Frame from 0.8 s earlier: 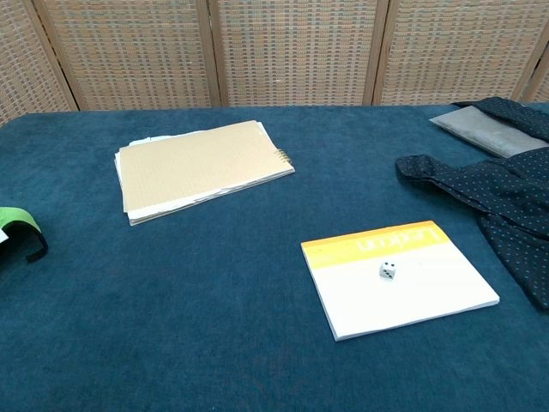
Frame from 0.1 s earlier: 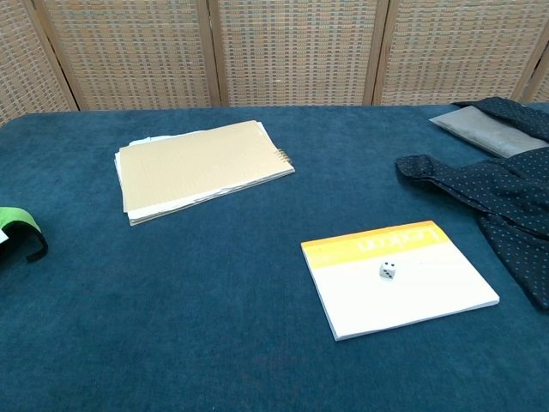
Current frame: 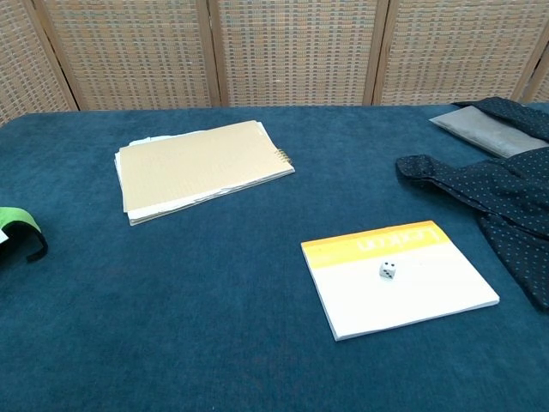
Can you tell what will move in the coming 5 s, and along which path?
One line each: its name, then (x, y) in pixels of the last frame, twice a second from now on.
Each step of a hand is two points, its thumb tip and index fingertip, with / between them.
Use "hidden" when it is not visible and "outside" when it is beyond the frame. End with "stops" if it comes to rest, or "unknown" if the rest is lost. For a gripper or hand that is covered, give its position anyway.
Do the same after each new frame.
white die with black pips: (388, 270) (388, 270) (388, 270) (388, 270) (388, 269) (387, 267) (385, 266) (388, 237) (393, 209) (389, 234) (383, 233)
silver five-fingered robot hand: outside (547, 196)/(513, 125) (424, 249)/(401, 197) (393, 265)/(378, 223) (395, 273)/(388, 240) (392, 273)/(388, 248) (390, 273)/(387, 254) (393, 243)/(389, 226) (406, 191)/(398, 169) (427, 188)/(407, 149) (484, 190)/(457, 127)

